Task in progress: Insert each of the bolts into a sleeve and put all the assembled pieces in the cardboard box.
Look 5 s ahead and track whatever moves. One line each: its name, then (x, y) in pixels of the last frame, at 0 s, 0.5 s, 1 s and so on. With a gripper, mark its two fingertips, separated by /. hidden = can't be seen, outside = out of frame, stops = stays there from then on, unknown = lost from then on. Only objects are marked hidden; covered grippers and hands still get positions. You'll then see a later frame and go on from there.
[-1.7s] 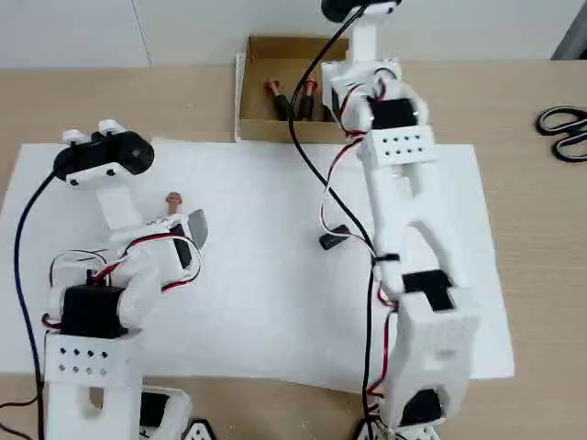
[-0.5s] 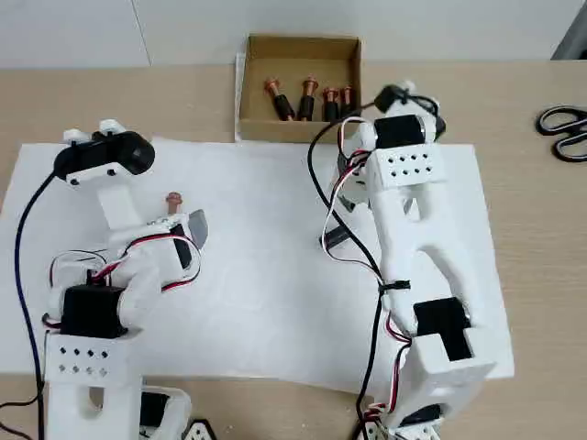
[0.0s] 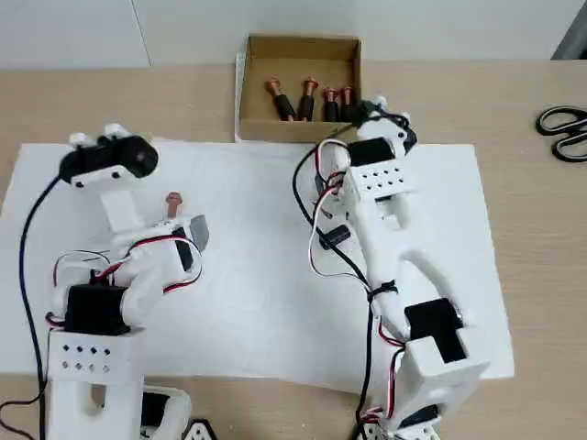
black sleeve: (335, 237) (333, 237) (334, 238) (336, 239) (337, 239) (342, 243) (356, 251) (363, 257) stops
right gripper: (323, 210)/(352, 223) (318, 223)/(347, 236) (314, 228)/(342, 244) (319, 230)/(344, 247) (323, 231)/(347, 247) (328, 238)/(355, 247) (341, 250)/(371, 250) (348, 257)/(377, 253) (349, 260)/(375, 255) stops

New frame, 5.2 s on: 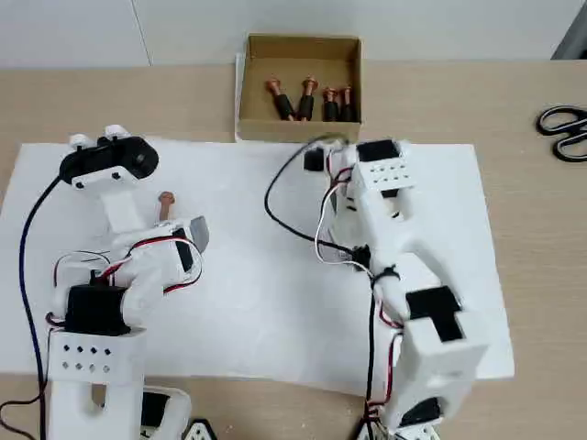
copper bolt: (162, 222) (162, 222) (162, 222) (162, 222) (162, 221) (166, 216) (171, 209) (159, 188) (143, 165) (172, 169) (195, 164)
black sleeve: (363, 255) (382, 238) (381, 238) (381, 238) (381, 238) (380, 240) (380, 242) hidden (344, 208) (347, 203) (339, 208)
left gripper: (160, 227)/(203, 217) (160, 239)/(202, 232) (146, 223)/(183, 221) (146, 214)/(178, 215) (154, 211)/(178, 212) (161, 204)/(178, 205) (167, 194)/(181, 195) (152, 171)/(169, 171) (126, 149)/(144, 144) (153, 152)/(172, 146) (175, 147)/(194, 140)
right gripper: (351, 257)/(372, 252) (369, 241)/(391, 236) (369, 241)/(391, 236) (369, 241)/(391, 236) (369, 241)/(391, 236) (368, 243)/(390, 237) (368, 245)/(390, 240) (366, 223)/(390, 217) (339, 220)/(364, 212) (334, 212)/(360, 205) (324, 211)/(351, 205)

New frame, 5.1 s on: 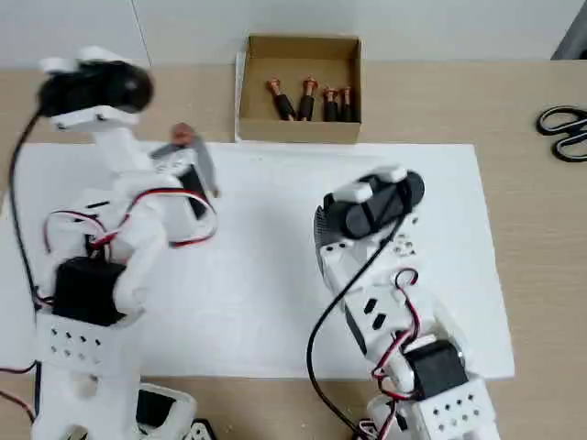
copper bolt: (199, 162) (270, 179) (298, 196) (301, 208) (307, 207) (308, 211) (309, 215) (310, 222) (309, 243) (311, 258) (314, 262)
black sleeve: (337, 209) (317, 244) (317, 250) (317, 250) (317, 250) (317, 251) (317, 252) (317, 253) (314, 256) (314, 260) (314, 261)
left gripper: (179, 145)/(197, 138) (255, 159)/(274, 158) (286, 176)/(305, 175) (288, 187)/(308, 186) (293, 185)/(313, 185) (295, 189)/(314, 189) (296, 194)/(315, 194) (297, 201)/(316, 202) (296, 223)/(315, 225) (292, 239)/(318, 245) (228, 222)/(269, 222)
right gripper: (322, 211)/(349, 205) (305, 247)/(330, 240) (305, 253)/(330, 247) stops

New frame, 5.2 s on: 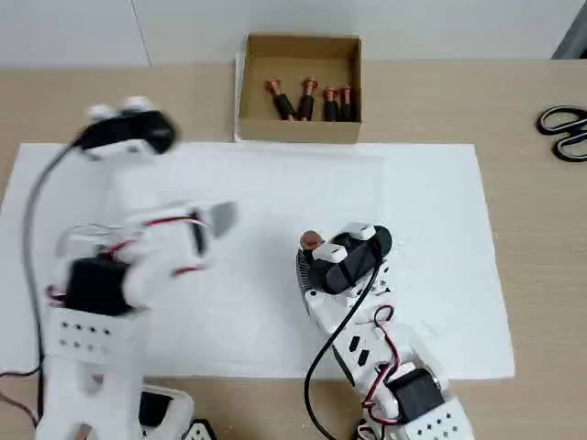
copper bolt: (314, 261) hidden hidden hidden hidden (294, 98) stops
black sleeve: (314, 260) hidden hidden hidden hidden (294, 105) stops
assembled bolt and sleeve: (281, 100) (281, 100) (281, 100) (281, 100) (281, 100) (266, 102) (260, 103) stops
assembled bolt and sleeve: (307, 100) (307, 100) (307, 100) hidden hidden (320, 104) stops
left gripper: (188, 209)/(234, 203) (148, 217)/(194, 212) (140, 218)/(186, 214) (140, 219)/(186, 214) (140, 219)/(186, 214) (136, 218)/(185, 214) (113, 221)/(173, 216) (110, 227)/(172, 224) (133, 235)/(183, 236) (163, 249)/(192, 250) (182, 254)/(196, 256)
right gripper: (302, 255)/(327, 248) (328, 208)/(353, 202) (323, 93)/(345, 87) (305, 82)/(324, 77) (299, 93)/(317, 89) (311, 56)/(343, 46) (328, 84)/(385, 66) (351, 196)/(426, 174) (372, 256)/(440, 241) (377, 263)/(438, 253) (377, 272)/(432, 263)

